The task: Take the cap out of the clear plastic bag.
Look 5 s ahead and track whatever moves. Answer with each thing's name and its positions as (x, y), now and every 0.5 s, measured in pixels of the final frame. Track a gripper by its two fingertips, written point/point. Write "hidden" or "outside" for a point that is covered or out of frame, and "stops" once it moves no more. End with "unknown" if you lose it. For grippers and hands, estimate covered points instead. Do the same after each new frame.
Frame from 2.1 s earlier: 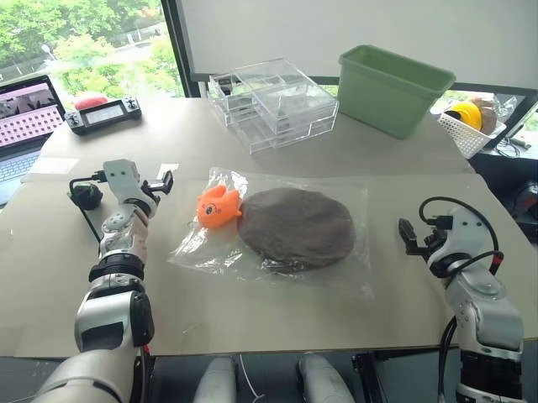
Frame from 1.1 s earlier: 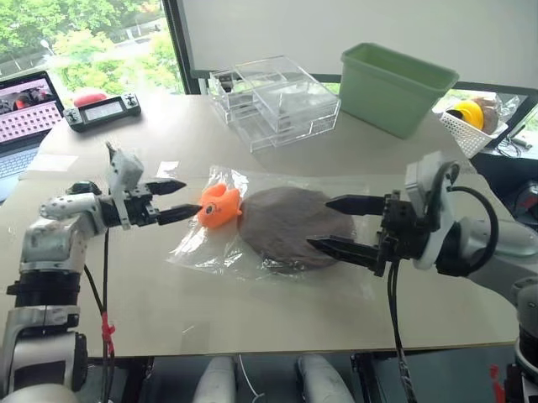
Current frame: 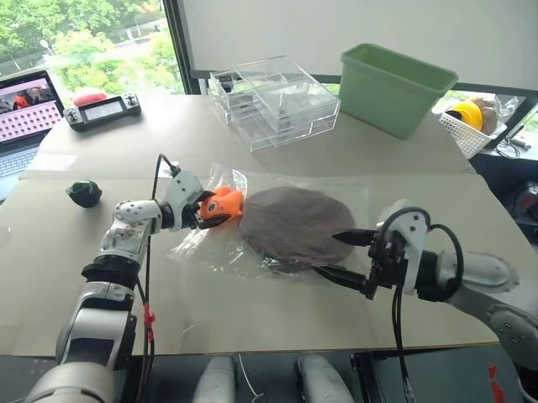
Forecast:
orange toy fish: (220, 206) (205, 183) (173, 164) (109, 180) (113, 182) (103, 183) (108, 182) stops
dark green toy vegetable: (85, 194) (85, 193) (83, 192) (78, 190) (77, 191) (69, 195) (72, 194) (78, 192) (74, 196) stops
brown cloth cap: (298, 228) (298, 228) (299, 228) (303, 228) (302, 228) (295, 228) (298, 228) (300, 228) (296, 221) (293, 215) (296, 228)
clear plastic bag: (277, 228) (277, 228) (278, 227) (282, 227) (280, 227) (273, 228) (276, 228) (278, 226) (272, 218) (272, 209) (276, 229)
left gripper: (231, 216)/(216, 194) (212, 188)/(200, 177) (182, 171)/(166, 163) (136, 198)/(99, 178) (153, 174)/(112, 169) (208, 171)/(189, 151) (213, 206)/(203, 185) (229, 229)/(211, 197) (224, 258)/(206, 221) (211, 247)/(190, 216) (219, 235)/(198, 204)
right gripper: (312, 267)/(331, 236) (306, 261)/(327, 230) (301, 261)/(323, 230) (298, 262)/(320, 234) (297, 265)/(320, 238) (286, 287)/(303, 250) (286, 280)/(304, 248) (290, 273)/(309, 245) (287, 260)/(309, 235) (293, 247)/(303, 232) (310, 259)/(314, 252)

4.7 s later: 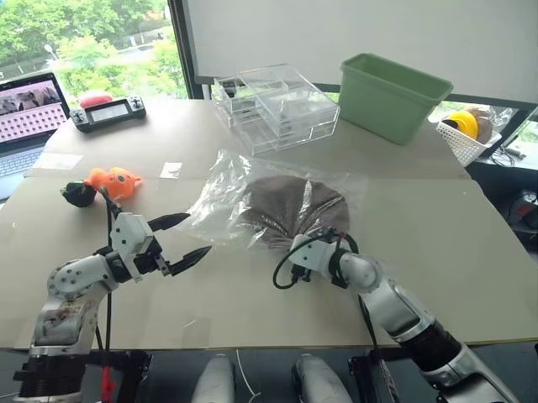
orange toy fish: (113, 184) (108, 185) (102, 187) (97, 190) (93, 192) (95, 191) (103, 188) (106, 186) (106, 185) (103, 185) (92, 187)
dark green toy vegetable: (79, 194) (73, 197) (66, 200) (60, 203) (57, 204) (59, 204) (67, 199) (71, 197) (71, 197) (68, 196) (55, 200)
brown cloth cap: (294, 213) (298, 238) (305, 245) (301, 236) (279, 229) (276, 213) (281, 209) (284, 209) (285, 208) (286, 207) (276, 206)
clear plastic bag: (276, 207) (277, 243) (281, 260) (274, 256) (253, 253) (253, 238) (260, 234) (264, 232) (265, 230) (265, 229) (256, 229)
left gripper: (212, 246)/(191, 215) (224, 227)/(203, 197) (231, 218)/(210, 189) (232, 221)/(213, 194) (235, 222)/(215, 195) (235, 223)/(216, 196) (237, 223)/(218, 196) (239, 224)/(221, 196) (233, 219)/(215, 190) (224, 209)/(205, 182) (169, 258)/(165, 225)
right gripper: (301, 243)/(306, 237) (316, 269)/(319, 262) (332, 274)/(334, 268) (332, 259)/(334, 253) (311, 248)/(312, 243) (304, 228)/(303, 220) (332, 226)/(323, 209) (350, 205)/(351, 186) (291, 212)/(312, 192) (230, 283)/(244, 241) (218, 277)/(234, 241)

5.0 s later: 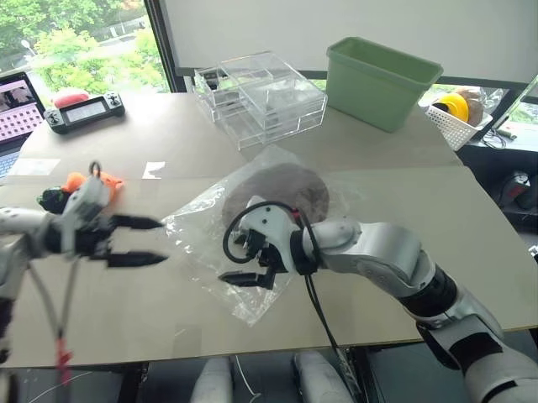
dark green toy vegetable: (55, 200) (59, 198) (58, 198) (56, 199) (55, 199) (59, 197) (63, 196) stops
brown cloth cap: (276, 206) (277, 206) (277, 205) (277, 204) (277, 204) (280, 205) (283, 206) (281, 210) (275, 216) (269, 222) (251, 209)
clear plastic bag: (256, 229) (254, 229) (253, 226) (253, 223) (252, 220) (260, 214) (267, 209) (266, 209) (261, 212) (256, 215) (253, 205)
left gripper: (169, 258)/(165, 225) (167, 303)/(166, 264) (171, 299)/(169, 260) (174, 294)/(171, 256) (178, 289)/(174, 251) (215, 264)/(210, 241) (252, 240)/(246, 232) (257, 232)/(252, 227) (247, 234)/(242, 228) (236, 236)/(233, 228) (219, 213)/(217, 209)
right gripper: (218, 277)/(234, 241) (221, 266)/(240, 237) (228, 260)/(236, 238) (235, 255)/(232, 239) (240, 256)/(234, 247) (247, 247)/(241, 240) (253, 239)/(249, 233) stops

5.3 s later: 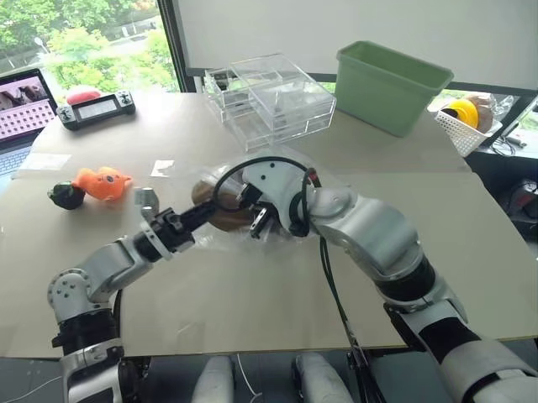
brown cloth cap: (249, 204) (221, 226) (185, 177) (198, 179) (227, 216) (227, 230) (215, 240) (203, 250) (148, 227) (124, 86) (202, 198)
clear plastic bag: (255, 201) (248, 211) (249, 181) (258, 181) (274, 201) (277, 208) (274, 211) (271, 214) (268, 216) (268, 218) (269, 229)
left gripper: (216, 207)/(214, 202) (182, 233)/(179, 228) (151, 174)/(148, 169) (166, 175)/(163, 170) (199, 222)/(197, 218) (196, 237)/(194, 233) (180, 244)/(177, 240) (163, 251)/(161, 247) (103, 266)/(100, 261) outside (175, 211)/(172, 207)
right gripper: (256, 237)/(251, 232) (251, 238)/(247, 233) (250, 228)/(246, 223) (249, 229)/(245, 224) (247, 240)/(245, 234) (251, 246)/(248, 240) (253, 246)/(250, 241) (256, 247)/(251, 242) (257, 250)/(252, 245) (261, 256)/(258, 251) (266, 264)/(265, 257)

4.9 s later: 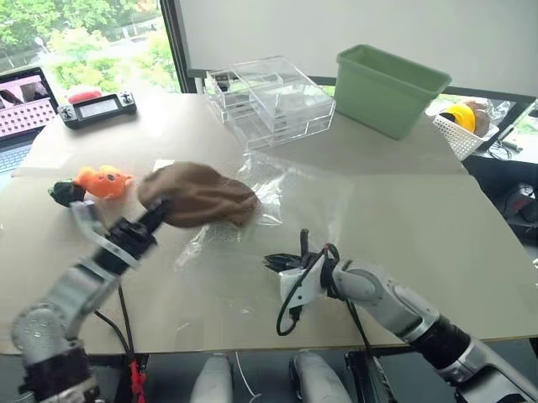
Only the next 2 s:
brown cloth cap: (198, 195) (215, 209) (218, 212) (216, 212) (220, 210)
clear plastic bag: (267, 229) (274, 227) (278, 230) (277, 244) (284, 243)
left gripper: (169, 205)/(166, 201) (195, 230)/(192, 226) (197, 236)/(192, 231) (164, 232)/(152, 231) (119, 212)/(87, 220)
right gripper: (265, 264)/(264, 258) (274, 266)/(274, 253) (284, 264)/(290, 232) (290, 230)/(312, 202) (377, 197)/(412, 204)

